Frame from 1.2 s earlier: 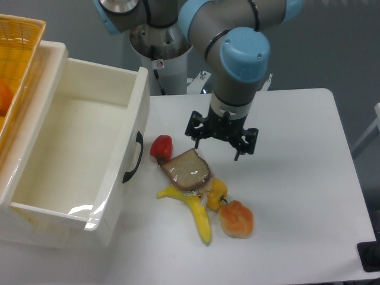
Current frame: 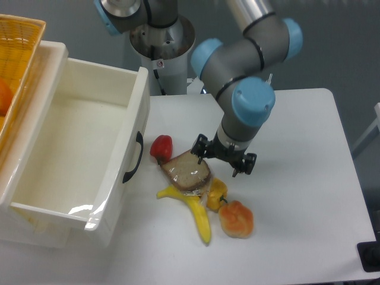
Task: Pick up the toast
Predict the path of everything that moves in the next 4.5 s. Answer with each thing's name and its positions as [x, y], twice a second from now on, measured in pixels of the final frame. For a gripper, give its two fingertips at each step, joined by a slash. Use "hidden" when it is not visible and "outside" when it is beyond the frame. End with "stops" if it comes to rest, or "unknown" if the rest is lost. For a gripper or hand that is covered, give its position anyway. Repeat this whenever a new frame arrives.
plastic-wrapped toast slice: [187, 171] [187, 171] [187, 171] [187, 171] [186, 171] [184, 171] [189, 178] [199, 171] [206, 157] [209, 146]
yellow banana: [193, 208] [193, 208] [193, 208] [193, 208] [193, 208] [193, 209] [197, 213] stops
gripper: [231, 173]/[200, 161] [224, 180]/[195, 168] [221, 176]/[193, 165] [219, 174]/[191, 163] [215, 176]/[191, 166] [203, 173]/[200, 171] [207, 177]/[207, 177] [214, 168]/[214, 167] [222, 147]/[222, 146] [225, 134]/[225, 134]

